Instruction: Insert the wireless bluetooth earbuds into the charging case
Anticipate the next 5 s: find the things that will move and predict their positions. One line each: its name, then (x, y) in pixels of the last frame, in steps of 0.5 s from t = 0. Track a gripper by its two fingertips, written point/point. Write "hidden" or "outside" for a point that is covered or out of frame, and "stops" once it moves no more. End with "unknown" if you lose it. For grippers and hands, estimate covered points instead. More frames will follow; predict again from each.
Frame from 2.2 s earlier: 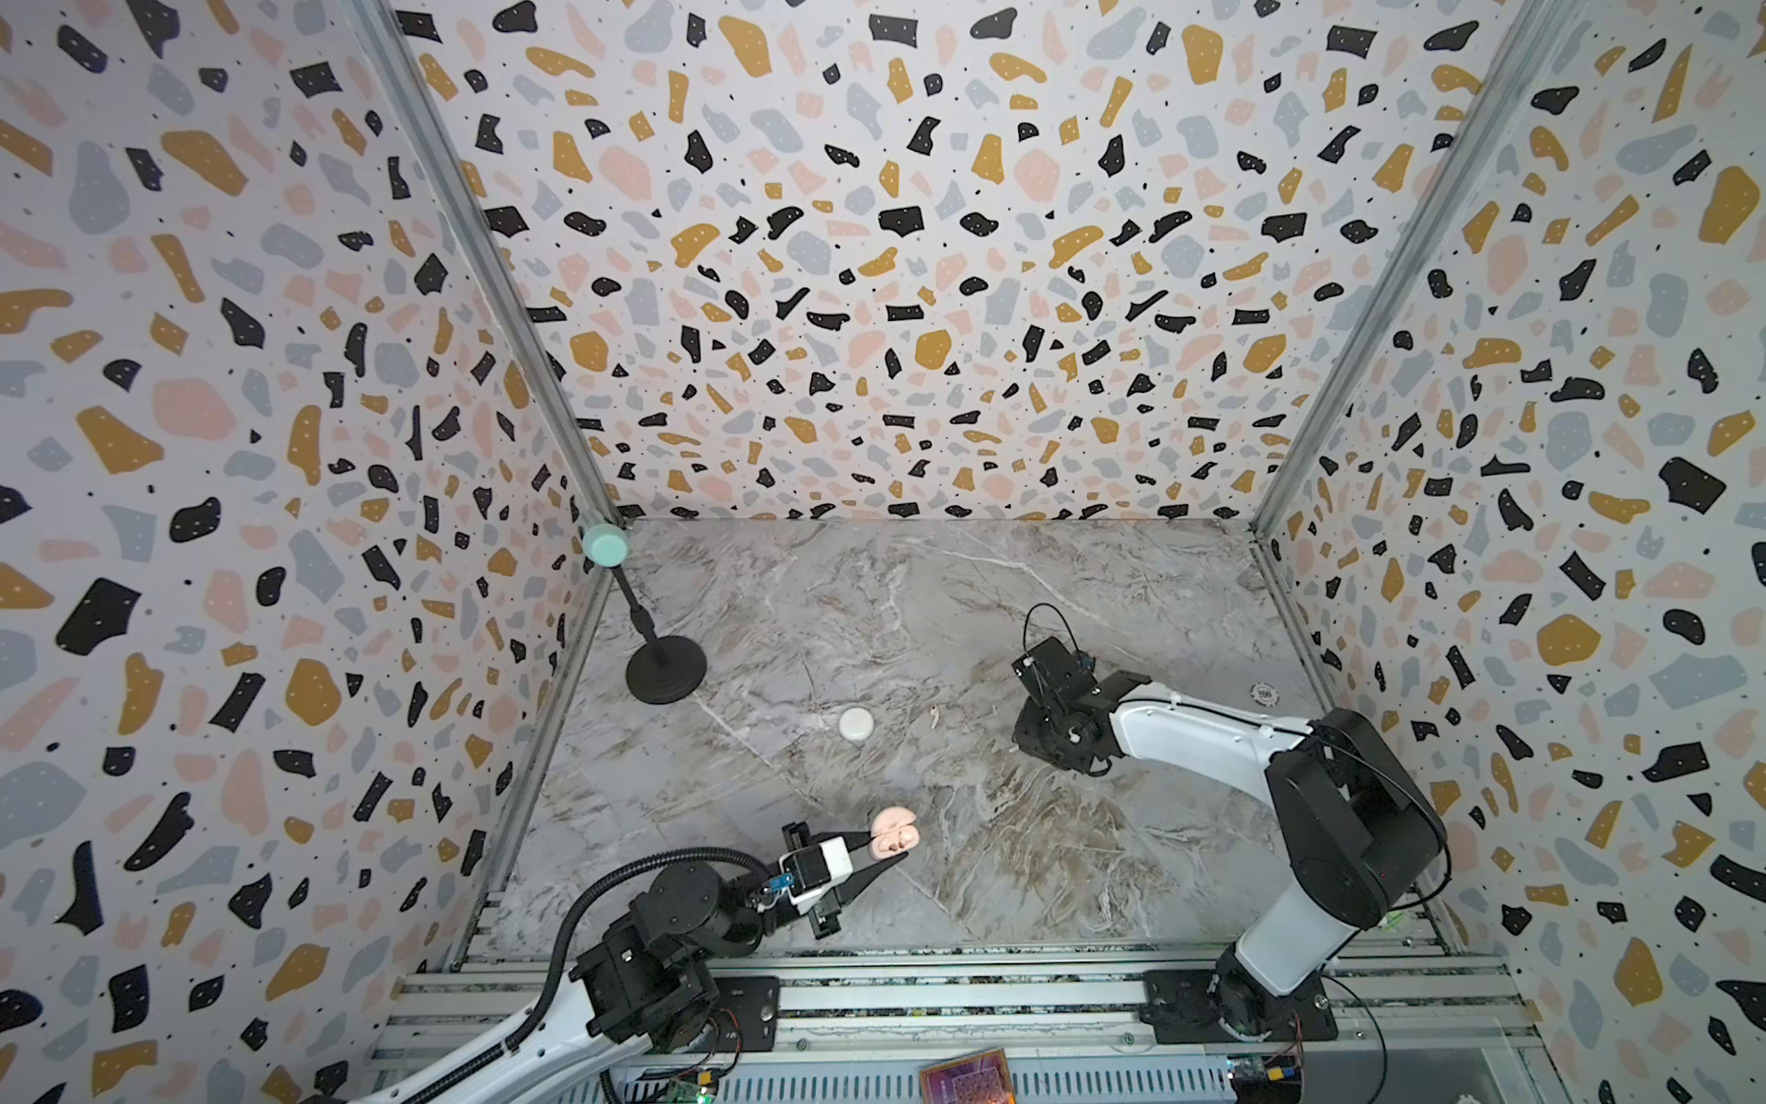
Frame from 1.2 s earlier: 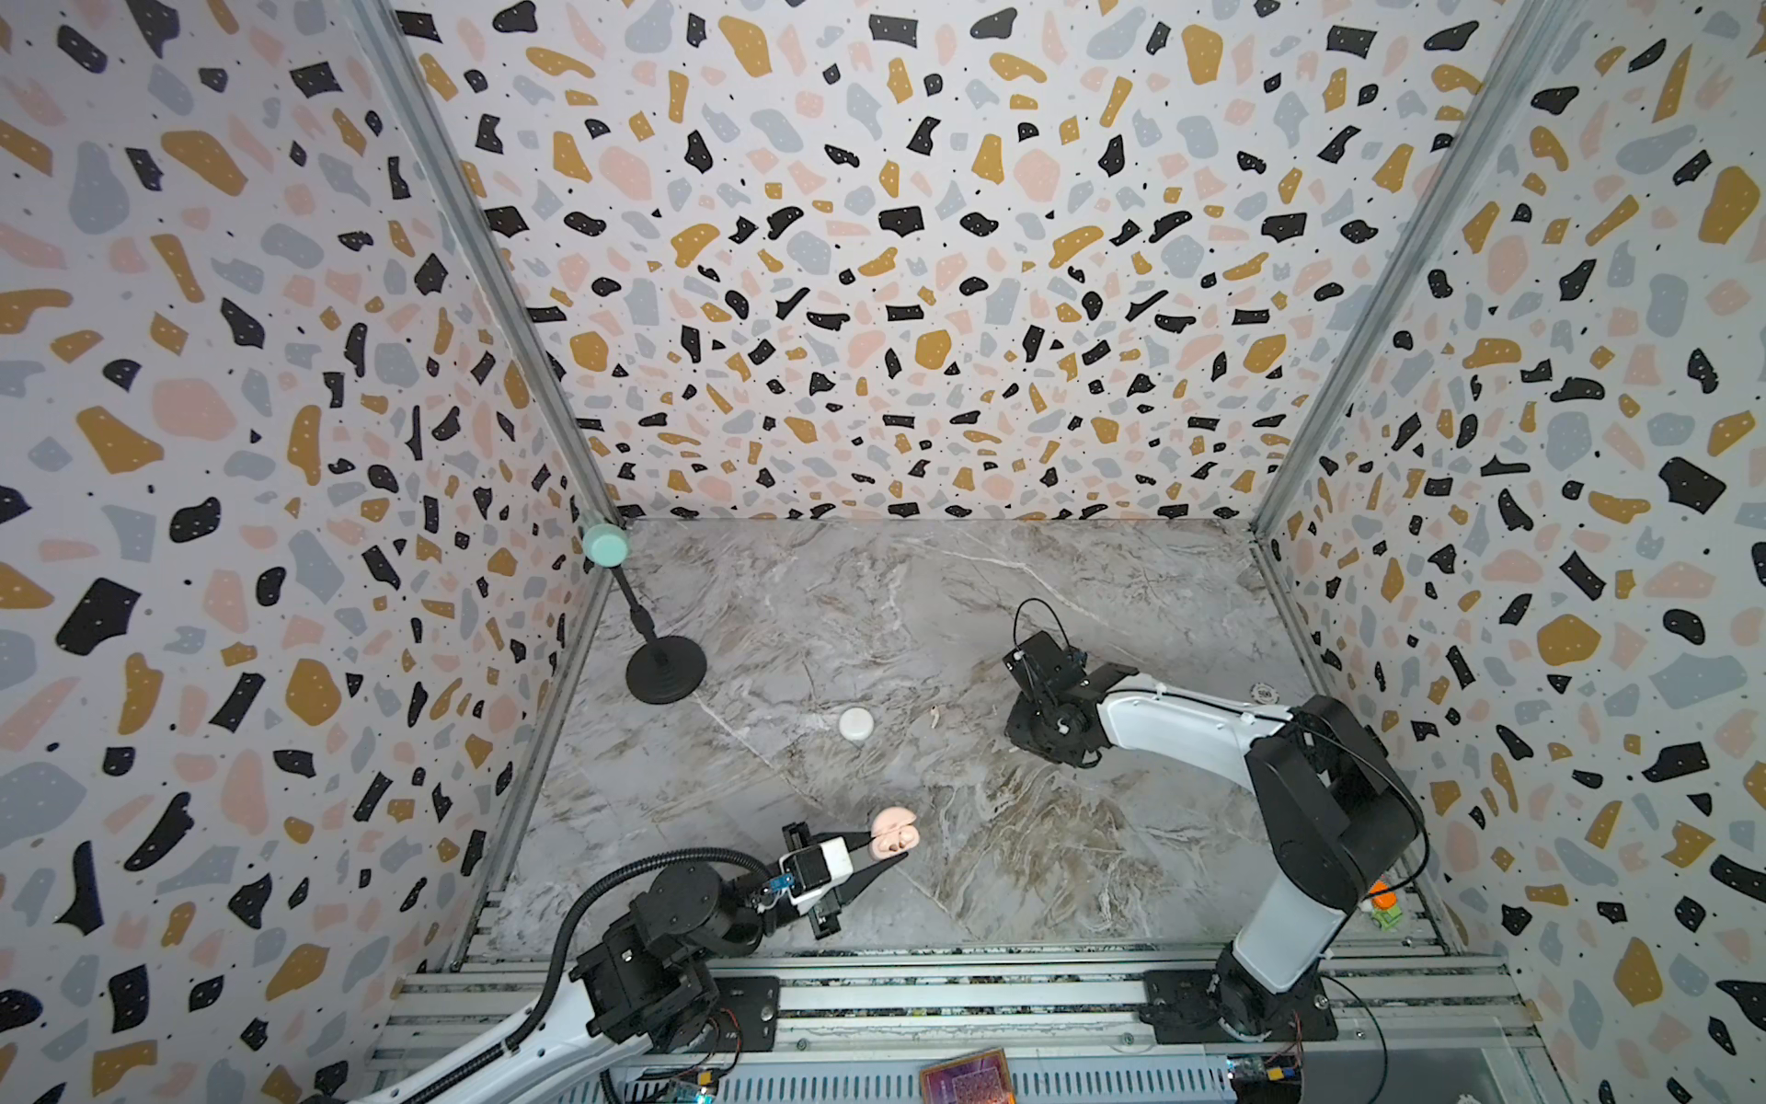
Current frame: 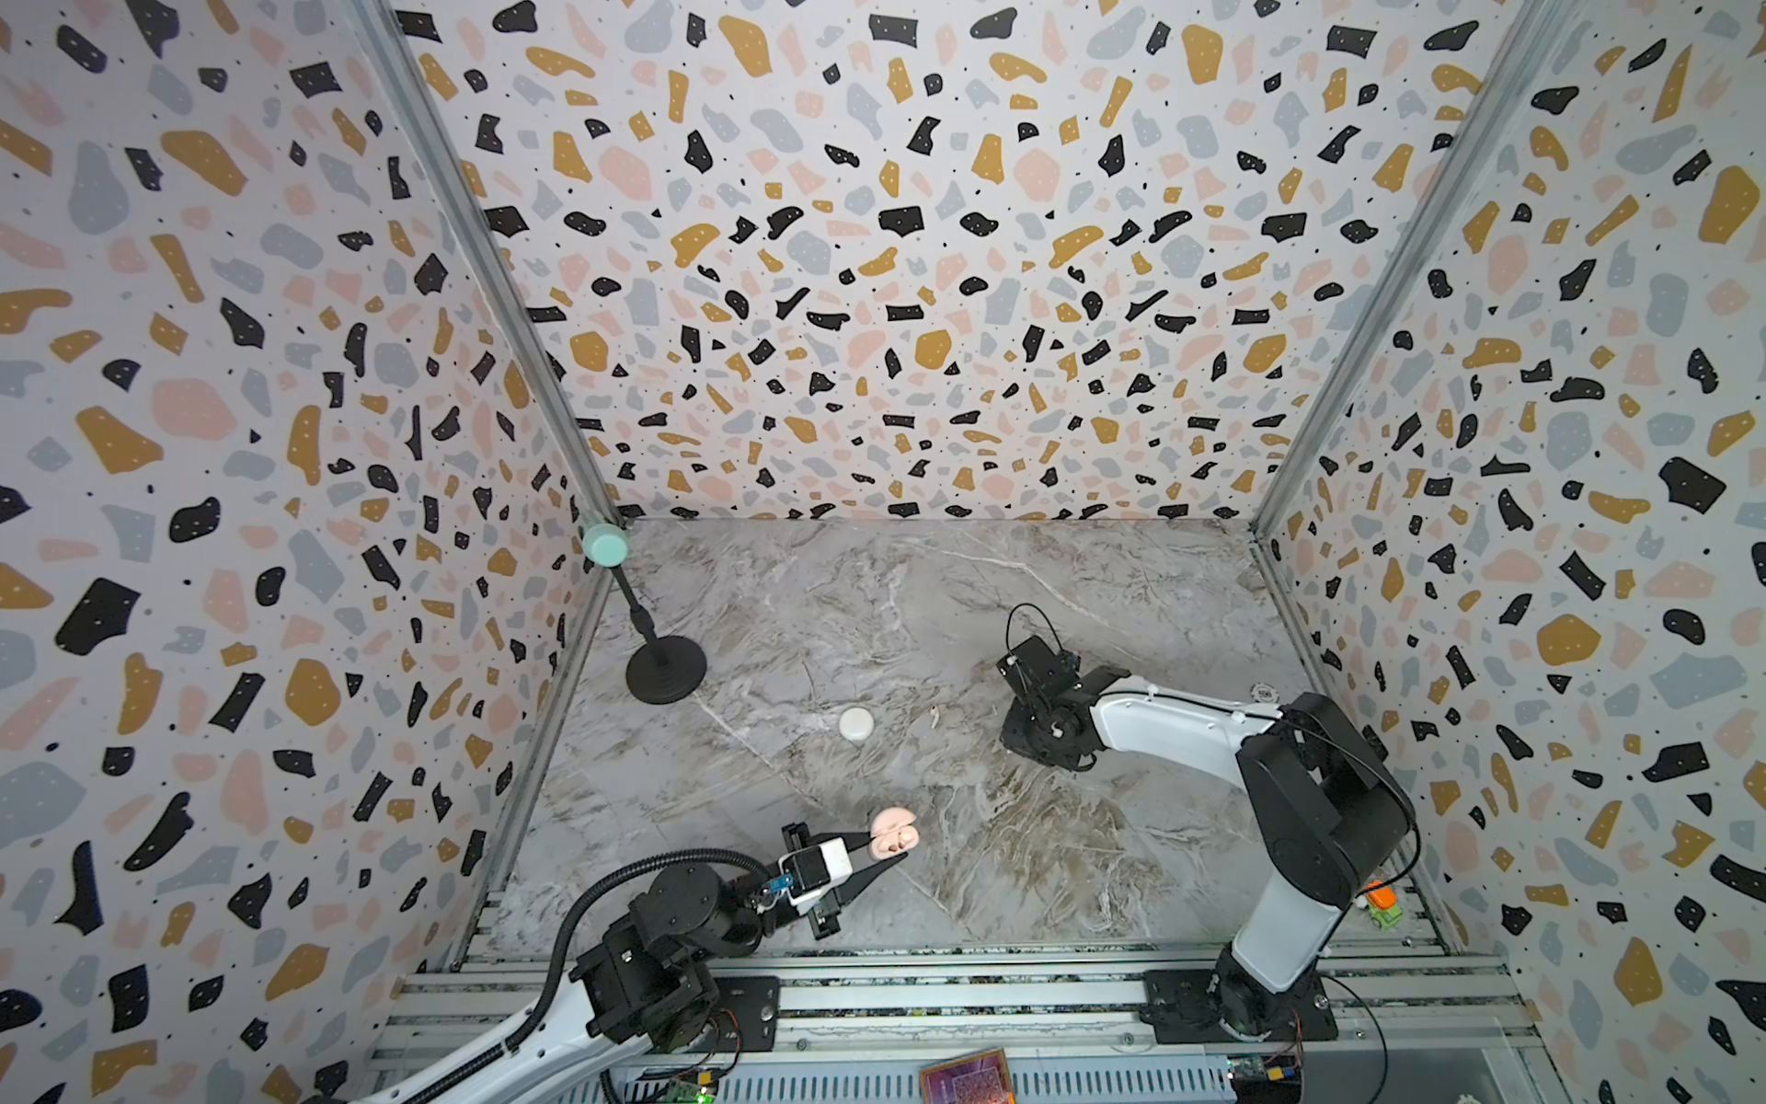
robot's right gripper: (1020, 739)/(1027, 742) (1017, 739)/(1023, 742) (1002, 739)/(1005, 740) (988, 724)/(1008, 732) (984, 731)/(1004, 739) (989, 724)/(1006, 730) (989, 719)/(1001, 722) (957, 727)/(968, 728) (934, 743)/(944, 741) (945, 743)/(955, 741) (974, 759)/(983, 758)

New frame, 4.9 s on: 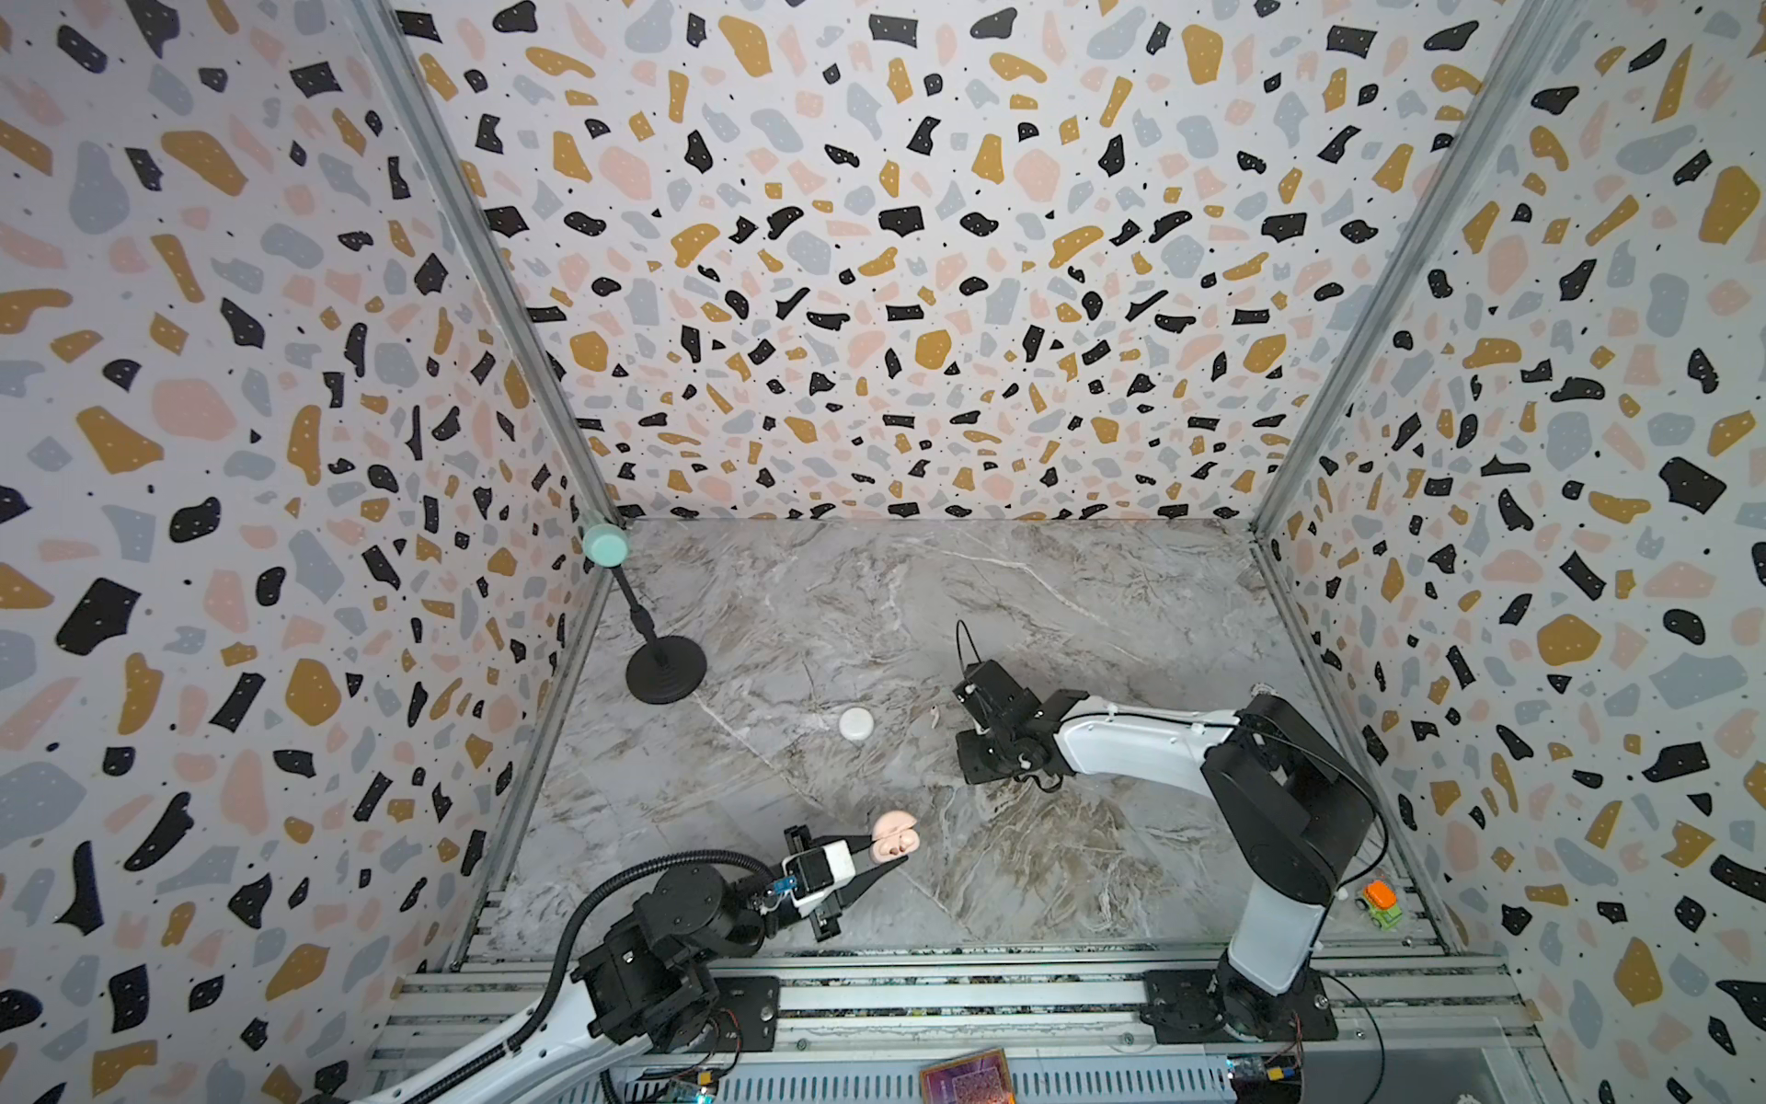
robot's right gripper: (966, 757)/(976, 755) (974, 737)/(995, 733) (964, 732)/(987, 727) (966, 737)/(986, 732) (970, 737)/(985, 733) (974, 737)/(984, 734) (978, 735)/(987, 733) (985, 741)/(993, 741) (985, 735)/(992, 735) stops

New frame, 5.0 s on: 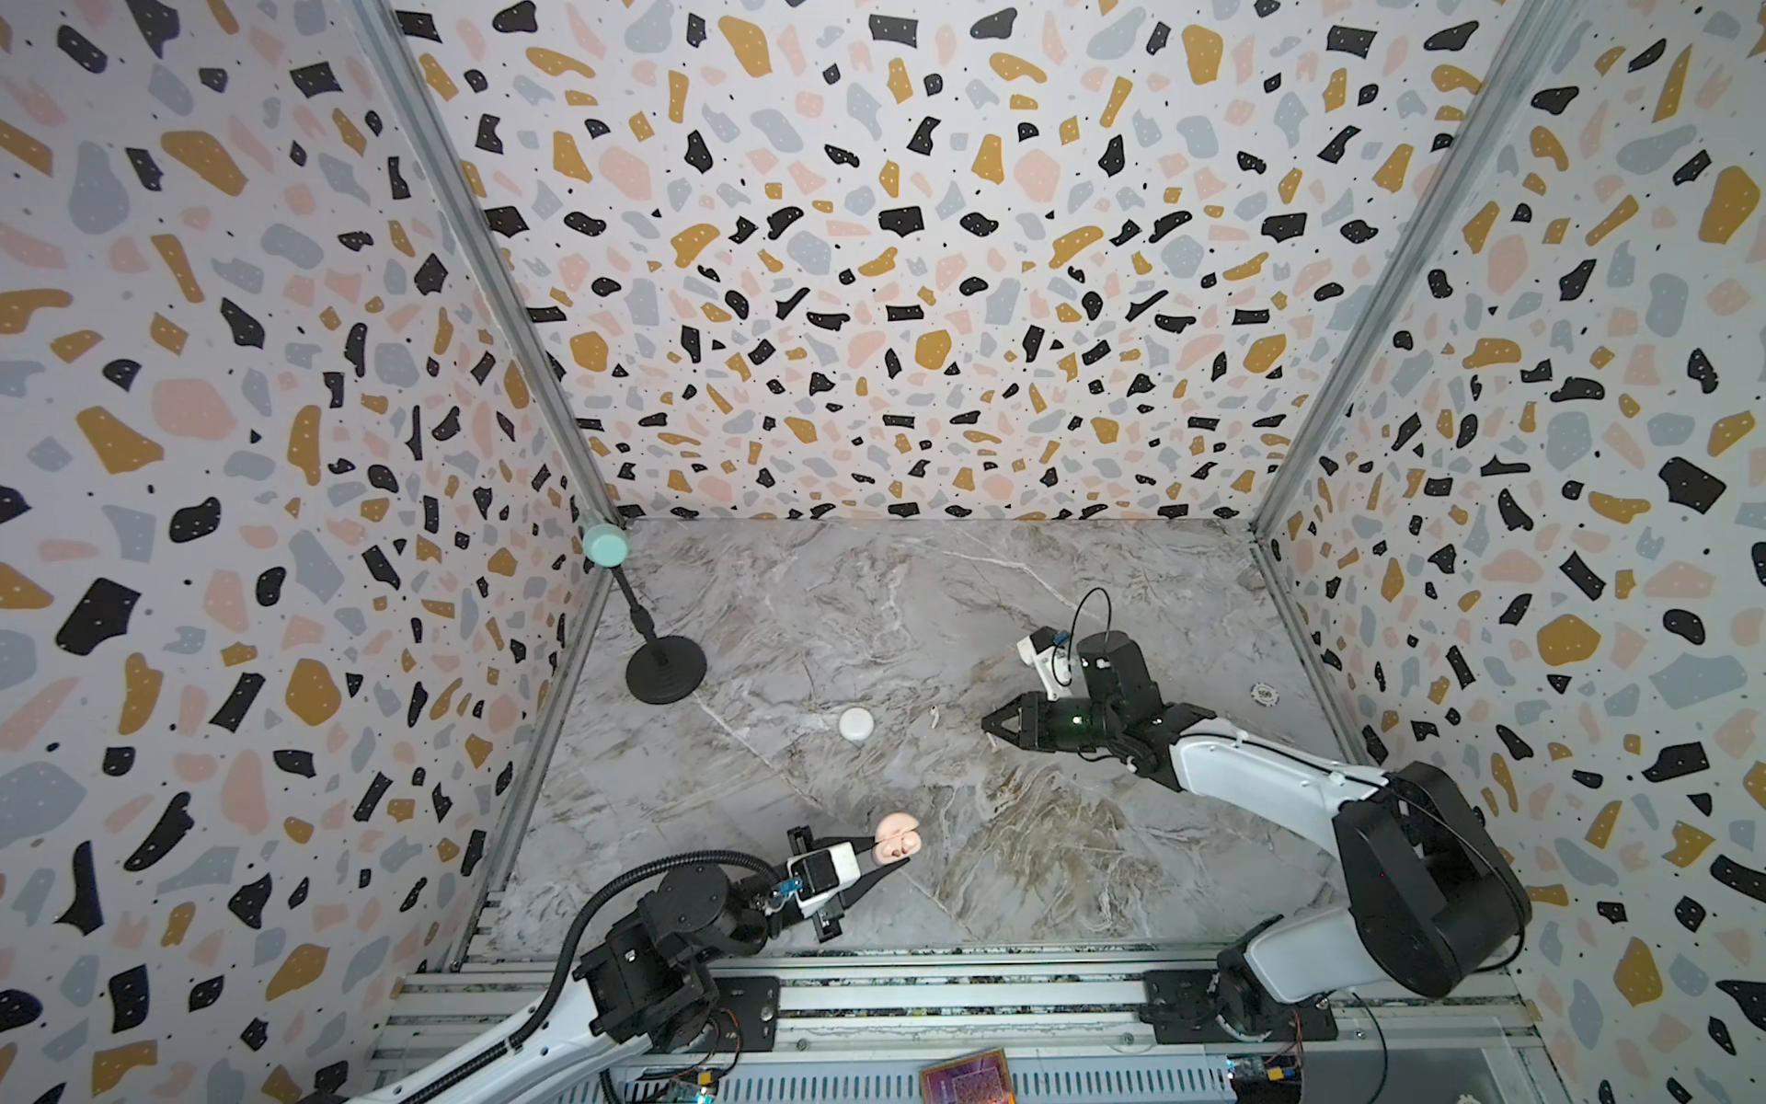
pink charging case: (897, 834) (905, 817) (919, 776) (925, 753) stops
small wireless earbud: (988, 737) (992, 718) (1001, 704) (991, 707) (971, 718) (958, 729) (949, 737) (946, 742) stops
robot's left gripper: (900, 836)/(907, 857) (908, 833)/(916, 852) (929, 788)/(939, 803) (933, 762)/(943, 773) (934, 758)/(944, 769) (942, 763)/(951, 773) stops
robot's right gripper: (984, 721)/(990, 722) (989, 697)/(995, 697) (1002, 684)/(1006, 681) (987, 691)/(991, 686) (970, 700)/(974, 694) (958, 716)/(960, 710) (952, 722)/(954, 716) (950, 727)/(951, 720) stops

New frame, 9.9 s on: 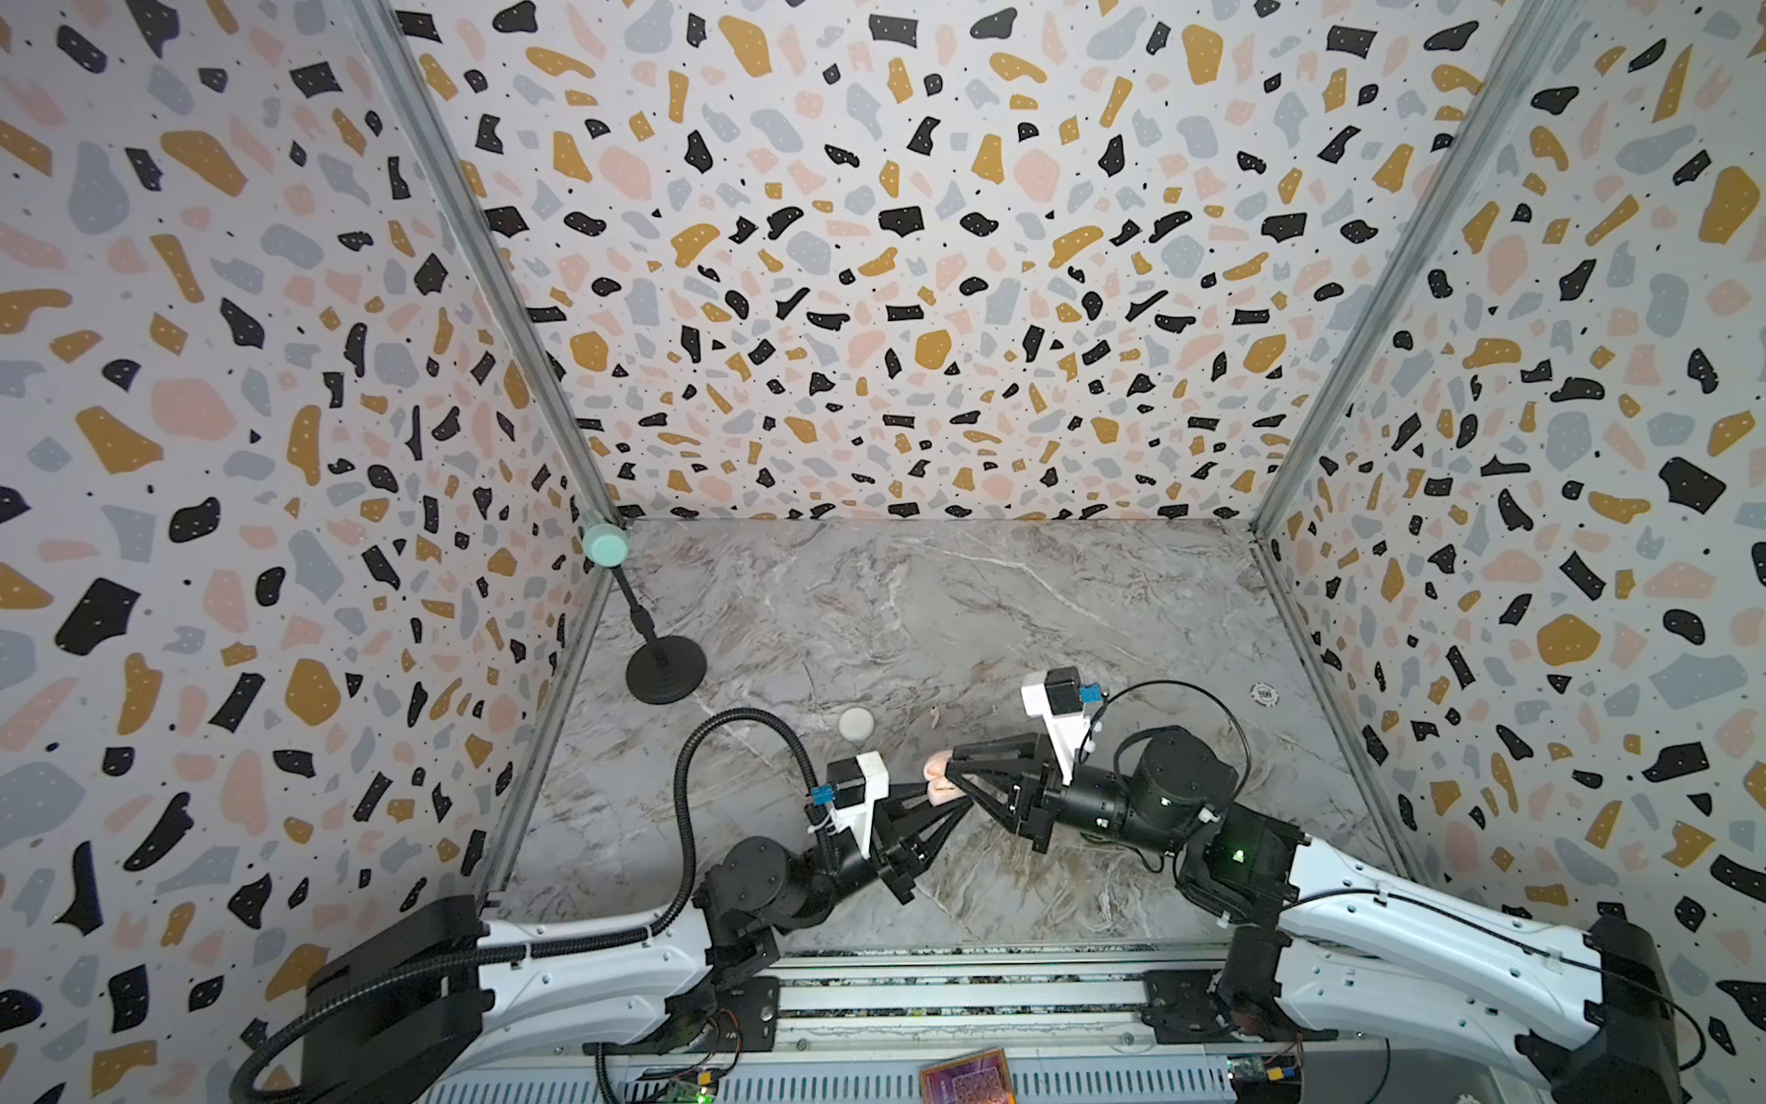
pink charging case: (946, 776) (955, 787) (952, 789) (952, 789) (952, 789) (954, 792) (955, 794) (941, 792) (906, 788) (876, 794) (873, 800)
small wireless earbud: (949, 781) (958, 795) (955, 798) hidden hidden hidden (964, 802) (952, 798) (918, 790) (887, 797) (884, 803)
robot's left gripper: (958, 785)/(968, 802) (962, 794)/(971, 811) (961, 794)/(970, 812) (960, 795)/(970, 813) (960, 796)/(970, 814) (962, 798)/(971, 816) (961, 802)/(971, 821) (945, 793)/(955, 814) (905, 785)/(918, 804) (879, 790)/(892, 809) (868, 797)/(881, 815)
robot's right gripper: (951, 765)/(957, 751) (961, 750)/(971, 734) (966, 777)/(990, 738) (953, 796)/(980, 754) (955, 783)/(986, 745) (958, 780)/(988, 744) (1013, 740)/(1052, 706) (1054, 698)/(1107, 688) (1031, 682)/(1089, 683) (1005, 660)/(1068, 671) (948, 671)/(1005, 678)

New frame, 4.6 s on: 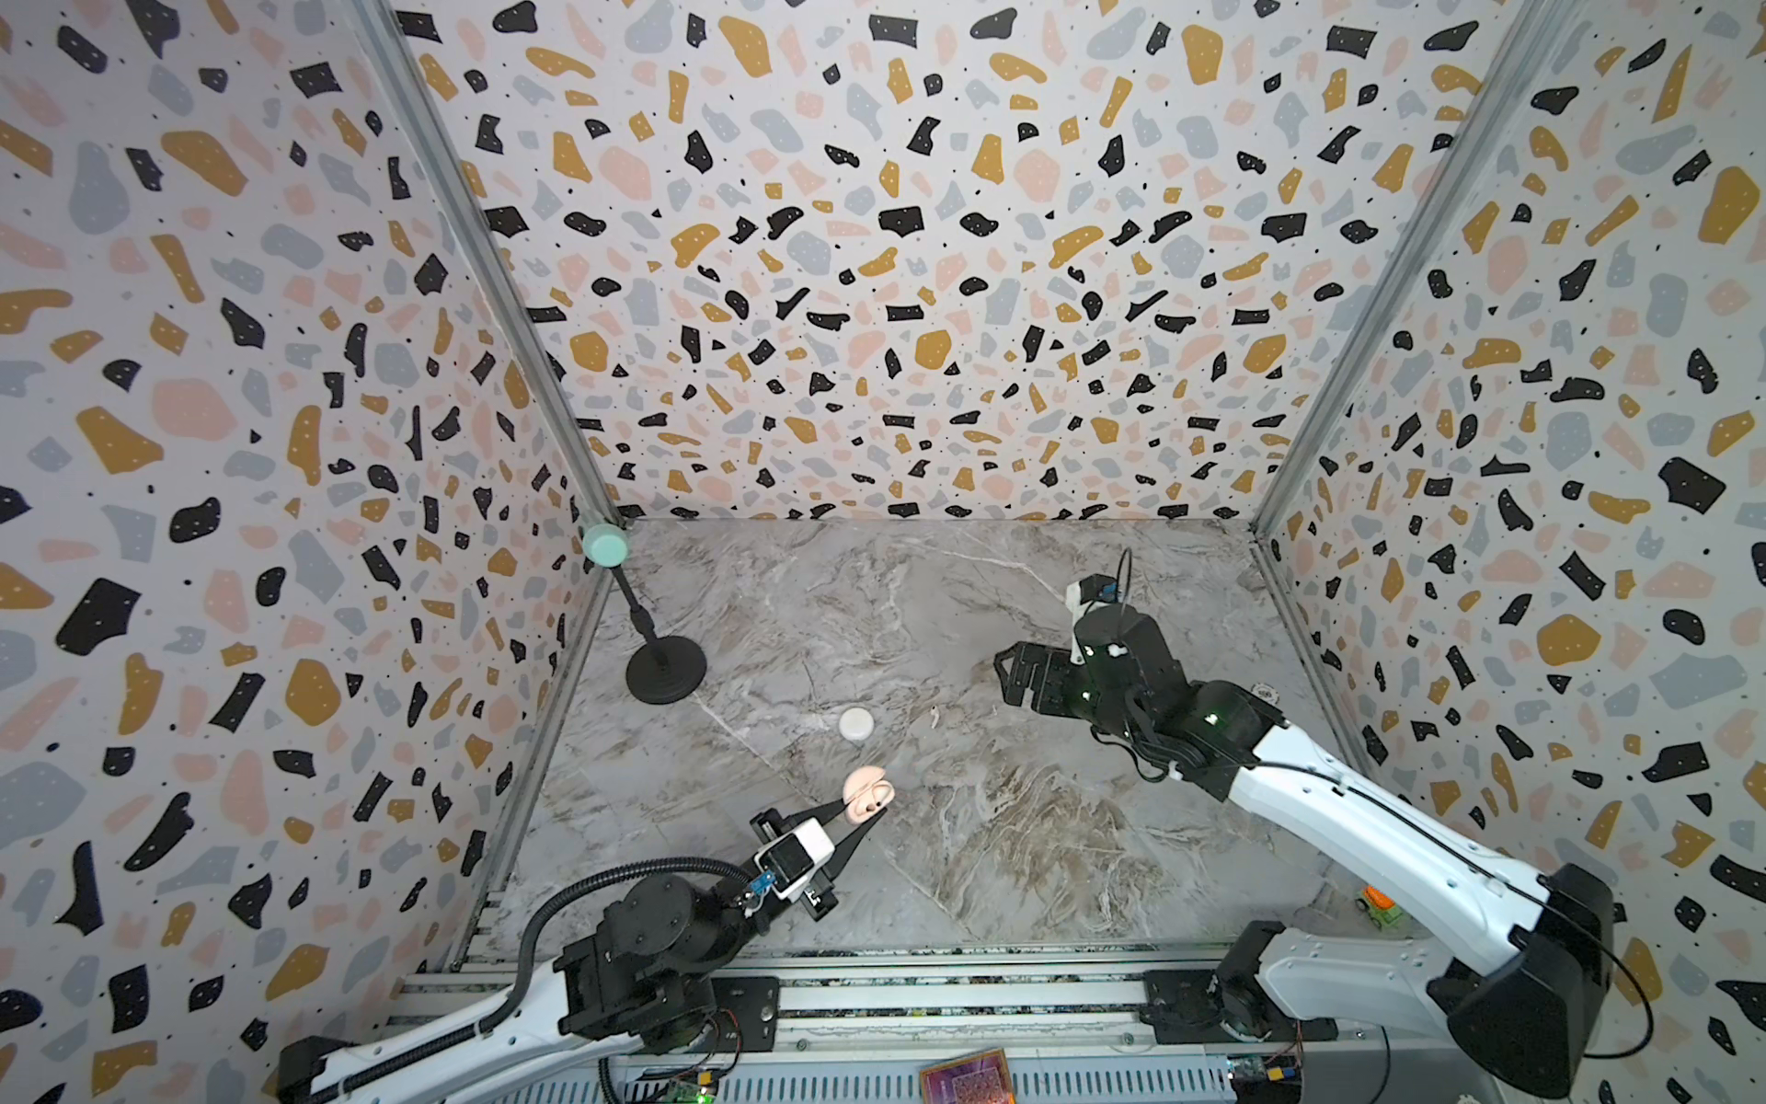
pink charging case: (869, 792) (874, 802) (878, 813) (882, 819) stops
small wireless earbud: (880, 795) (885, 805) (889, 816) (893, 821) stops
robot's right gripper: (996, 657)/(1060, 669) (941, 678)/(994, 682) (922, 691)/(954, 691) (920, 696)/(942, 695) (922, 704)/(941, 703) (919, 709)/(933, 707) (922, 711)/(933, 710) (924, 720)/(933, 718) (942, 770)/(950, 767) (955, 811)/(964, 807) (957, 827)/(967, 822)

